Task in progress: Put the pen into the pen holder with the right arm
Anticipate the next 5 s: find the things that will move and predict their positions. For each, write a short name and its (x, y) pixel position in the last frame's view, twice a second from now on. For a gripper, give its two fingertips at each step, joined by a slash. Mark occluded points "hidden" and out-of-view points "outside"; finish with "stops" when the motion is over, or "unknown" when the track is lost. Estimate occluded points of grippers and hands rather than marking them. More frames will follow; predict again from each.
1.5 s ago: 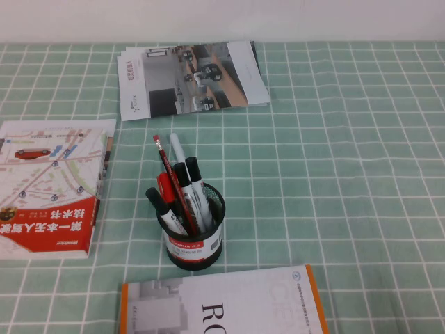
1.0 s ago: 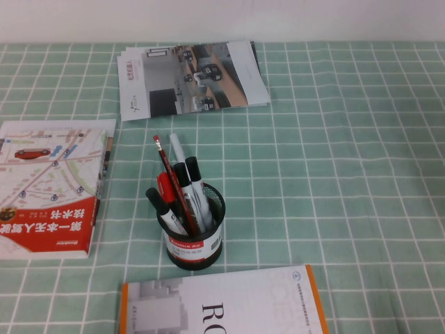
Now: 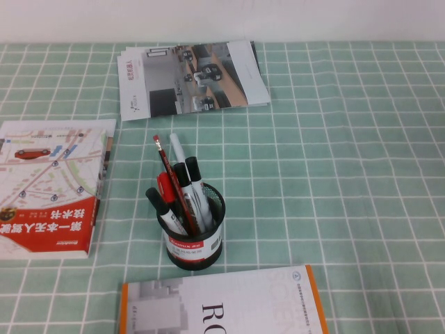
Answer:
white paint marker pen: (185, 165) (185, 165) (185, 165) (185, 165) (185, 165) (185, 165) (185, 165) (185, 165) (185, 165) (193, 163) (210, 158)
robot's right gripper: outside outside (367, 156)/(367, 156) (254, 126)/(254, 126) (191, 129)/(194, 128) (171, 144)/(191, 140) (169, 155)/(189, 151) (180, 160)/(200, 154) (182, 164)/(200, 157) (194, 163)/(201, 160) (203, 164)/(209, 161)

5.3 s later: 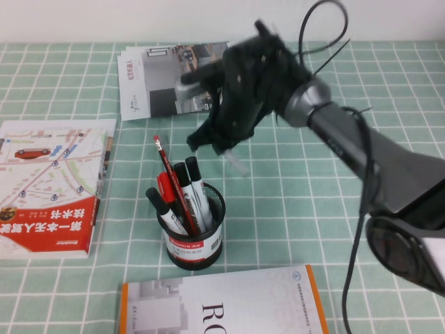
white paint marker pen: (222, 146) (226, 77) (280, 104) (244, 135) (209, 165) (184, 180) (174, 176) (176, 185) (175, 205) stops
robot's right gripper: (219, 148)/(225, 145) (222, 77)/(229, 73) (270, 103)/(279, 99) (270, 110)/(279, 106) (206, 148)/(214, 139) (180, 187)/(186, 179) (175, 180)/(181, 173) (175, 186)/(184, 176) (183, 191)/(201, 172) (278, 205)/(278, 205) (393, 255)/(393, 255)

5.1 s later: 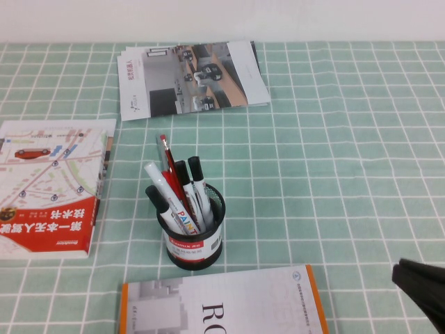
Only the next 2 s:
robot's right gripper: (397, 266)/(397, 266) outside outside outside outside

